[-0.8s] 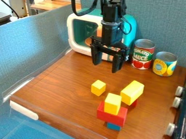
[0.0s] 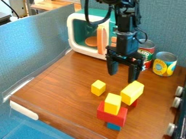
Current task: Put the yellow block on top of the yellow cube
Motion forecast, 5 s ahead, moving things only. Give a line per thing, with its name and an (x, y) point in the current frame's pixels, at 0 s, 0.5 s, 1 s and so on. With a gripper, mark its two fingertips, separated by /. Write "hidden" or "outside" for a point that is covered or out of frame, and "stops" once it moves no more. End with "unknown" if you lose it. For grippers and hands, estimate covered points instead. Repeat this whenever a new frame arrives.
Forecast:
yellow rectangular block: (132, 93) (132, 93) (132, 93) (131, 93) (131, 93) (110, 79) (99, 73) (101, 77) (100, 80) (100, 79) (99, 79)
black robot gripper: (112, 74)/(132, 82) (116, 79)/(135, 88) (119, 85)/(137, 94) (123, 88)/(136, 96) (123, 89)/(136, 97) (102, 77)/(115, 82) (91, 71)/(103, 76) (93, 75)/(105, 81) (93, 77)/(104, 83) (92, 76)/(103, 82) (91, 76)/(102, 82)

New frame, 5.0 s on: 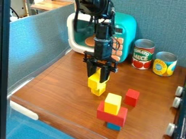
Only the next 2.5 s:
black robot gripper: (91, 76)/(102, 82) (89, 75)/(105, 81) (88, 69)/(105, 76) (91, 68)/(109, 77) (102, 74)/(119, 84) (111, 79)/(129, 89)

